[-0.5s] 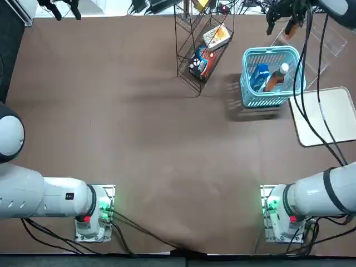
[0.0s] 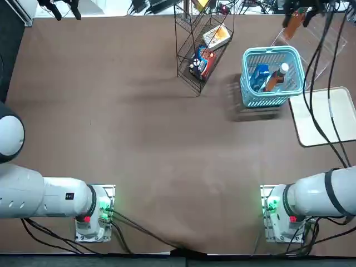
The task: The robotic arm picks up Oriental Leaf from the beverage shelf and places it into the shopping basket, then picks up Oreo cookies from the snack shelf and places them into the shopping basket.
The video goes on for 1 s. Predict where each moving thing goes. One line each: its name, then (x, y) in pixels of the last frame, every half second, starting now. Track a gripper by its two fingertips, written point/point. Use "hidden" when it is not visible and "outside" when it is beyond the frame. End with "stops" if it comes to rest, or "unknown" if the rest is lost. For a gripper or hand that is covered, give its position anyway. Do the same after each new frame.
right gripper: (284, 27)/(305, 27) (299, 25)/(319, 25) (298, 25)/(318, 25)

